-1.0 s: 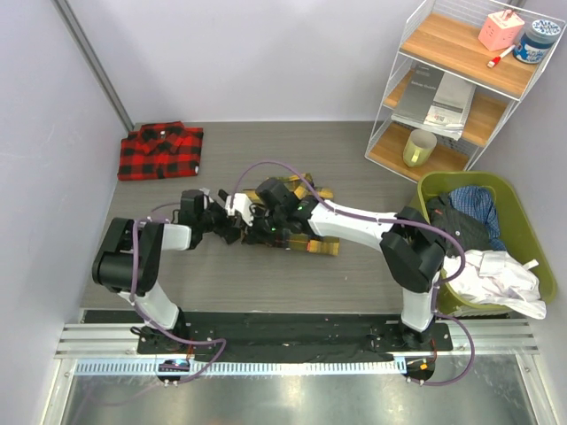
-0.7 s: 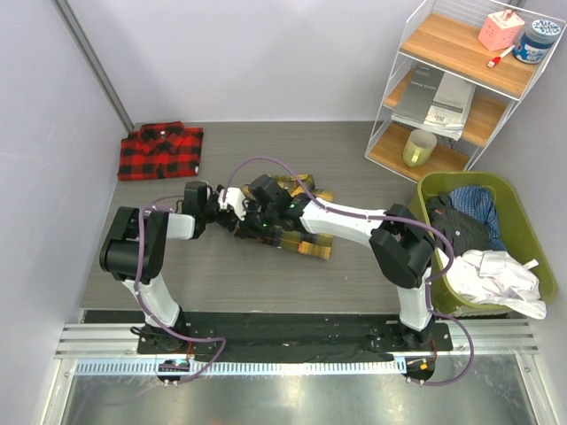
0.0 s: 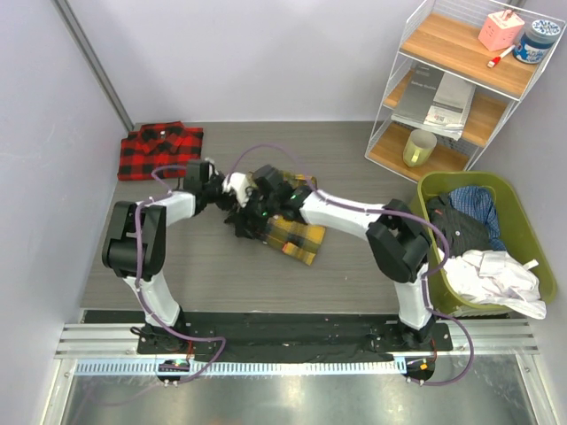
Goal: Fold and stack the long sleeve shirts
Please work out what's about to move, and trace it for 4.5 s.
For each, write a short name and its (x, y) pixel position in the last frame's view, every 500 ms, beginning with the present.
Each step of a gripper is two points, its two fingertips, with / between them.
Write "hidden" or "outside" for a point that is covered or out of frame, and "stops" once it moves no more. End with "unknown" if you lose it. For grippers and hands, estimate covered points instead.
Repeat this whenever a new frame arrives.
yellow plaid shirt: (282, 215) (245, 163) (212, 138) (196, 133) (190, 127) (183, 124) (167, 130) (166, 133) (157, 144) (155, 146)
robot's left gripper: (248, 198)/(249, 198) (221, 140)/(222, 140) (197, 113)/(197, 113) (184, 108)/(185, 108) (183, 100)/(184, 99) (172, 98)/(173, 98) (147, 108)/(147, 108) (144, 112)/(144, 112) (106, 112)/(136, 112) (160, 124)/(190, 131)
robot's right gripper: (238, 232)/(246, 215) (300, 192)/(318, 175) (304, 196)/(322, 180) (302, 197)/(322, 182) (302, 197)/(322, 182) (302, 197)/(322, 182) (302, 197)/(322, 182) (302, 198)/(321, 183) (306, 200)/(325, 185) (334, 181)/(356, 172)

